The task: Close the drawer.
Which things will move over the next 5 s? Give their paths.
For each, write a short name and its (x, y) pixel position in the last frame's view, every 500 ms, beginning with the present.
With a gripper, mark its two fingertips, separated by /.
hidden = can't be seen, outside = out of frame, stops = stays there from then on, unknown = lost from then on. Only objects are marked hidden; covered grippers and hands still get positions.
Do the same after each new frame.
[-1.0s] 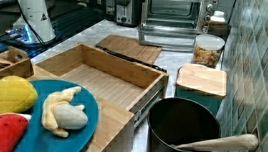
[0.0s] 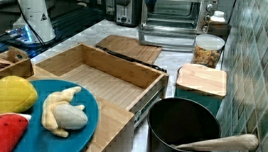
wooden drawer with black handle: (102, 81) (102, 81) (102, 81) (102, 81) (102, 81) (102, 81) (97, 85) (91, 89) (85, 94) (64, 109) (51, 118)
black robot gripper: (149, 11)/(151, 11) (137, 17)/(139, 17) (135, 32)/(137, 32) (132, 47)/(134, 47) (132, 54)/(134, 54) (131, 59)/(134, 59) (128, 63)/(131, 63) (125, 67)/(127, 67) (121, 71)/(124, 71) (104, 84)/(107, 84) (93, 92)/(96, 92)

